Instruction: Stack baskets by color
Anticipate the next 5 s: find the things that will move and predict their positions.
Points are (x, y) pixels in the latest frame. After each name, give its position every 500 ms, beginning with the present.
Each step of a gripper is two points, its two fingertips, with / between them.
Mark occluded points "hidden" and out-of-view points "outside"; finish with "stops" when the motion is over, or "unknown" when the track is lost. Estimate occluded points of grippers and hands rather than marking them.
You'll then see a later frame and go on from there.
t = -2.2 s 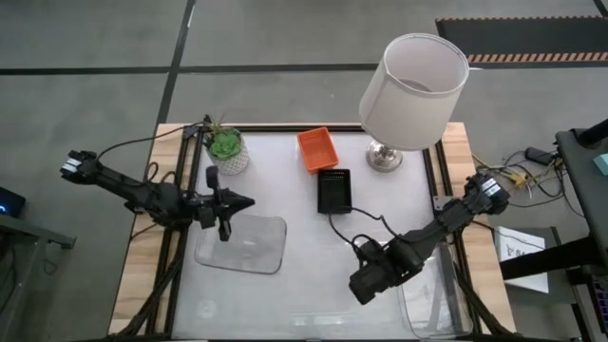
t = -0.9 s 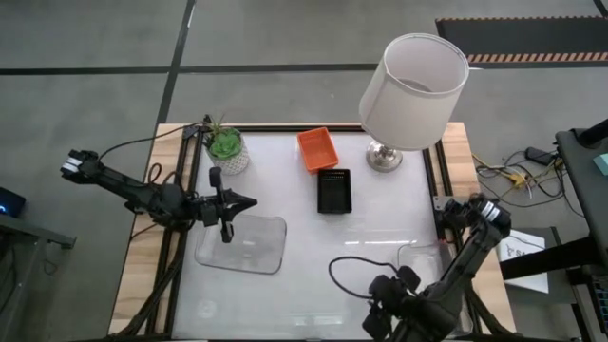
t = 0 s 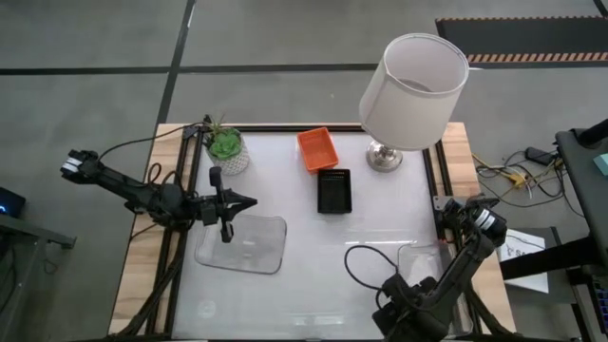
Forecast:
clear plastic basket: (431, 289) (427, 288) (420, 284) (401, 266) (370, 236) (331, 218) (303, 216) (275, 214) (253, 214) (250, 220) (249, 221)
robot's left gripper: (256, 201)/(256, 201) (256, 201)/(256, 201) (256, 200)/(256, 201) (249, 220)/(249, 220) (233, 216)/(233, 217) (223, 202)/(223, 202) (216, 195)/(216, 195) (206, 189)/(206, 189) (194, 176)/(194, 177) (194, 177)/(195, 177) (210, 192)/(210, 193)
robot's right gripper: (397, 307)/(408, 299) (394, 290)/(403, 284) (395, 286)/(395, 286) (386, 282)/(386, 282) (349, 265)/(349, 265) (316, 247)/(316, 247) (280, 240)/(280, 239) (260, 240)/(260, 240) (246, 246)/(246, 246) (243, 256)/(243, 256) (242, 255)/(242, 255)

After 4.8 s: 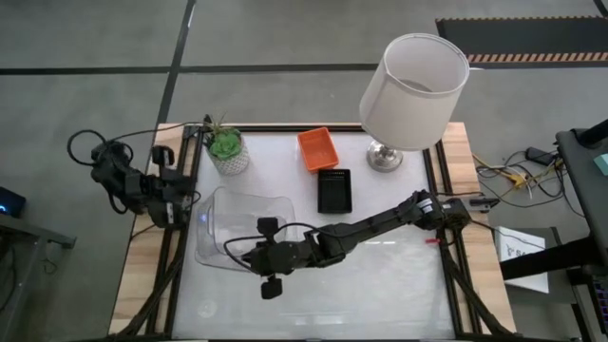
robot's left gripper: (203, 186)/(203, 186) (227, 192)/(227, 192) (225, 197)/(225, 197) (196, 234)/(196, 234) (197, 269)/(197, 269) (199, 226)/(199, 226) (205, 217)/(204, 222) (208, 215)/(208, 221) (212, 214)/(213, 220) stops

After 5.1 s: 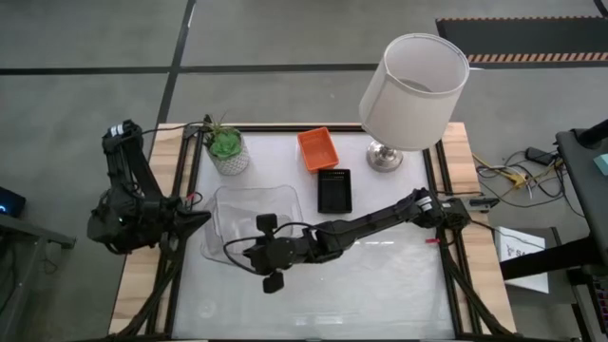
robot's left gripper: (210, 214)/(210, 216) (202, 214)/(202, 216) (209, 239)/(209, 241) (212, 249)/(212, 251) (216, 247)/(216, 249) (256, 261)/(256, 263) (278, 252)/(278, 254) (258, 251)/(259, 257) (261, 232)/(263, 245) (260, 237)/(261, 241) (258, 242)/(258, 242)
robot's right gripper: (244, 251)/(244, 250) (245, 248)/(245, 248) (242, 247)/(242, 244) (241, 250)/(241, 241) (256, 259)/(254, 247) (298, 266)/(298, 257) (333, 263)/(332, 255) (352, 250)/(351, 242) stops

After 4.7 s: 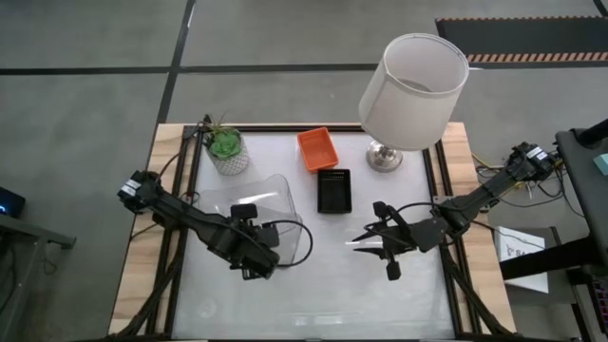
clear plastic basket: (247, 216) (250, 219) (252, 223) (255, 226) (255, 227) (255, 232) stops
robot's left gripper: (260, 239)/(260, 239) (254, 246)/(254, 246) (250, 248)/(250, 248) (250, 255)/(250, 255) (252, 256)/(252, 256) (253, 253)/(252, 258) (268, 259)/(267, 263) (280, 255)/(280, 255) (251, 206)/(251, 206) (232, 195)/(232, 195) (240, 211)/(240, 211)
robot's right gripper: (353, 249)/(351, 242) (353, 249)/(351, 242) (353, 249)/(351, 243) (353, 249)/(351, 243) (352, 249)/(351, 243) (353, 249)/(351, 242) (353, 249)/(352, 243) (350, 248)/(349, 243) (368, 204)/(368, 201) (389, 192)/(389, 190) (383, 200)/(383, 198)

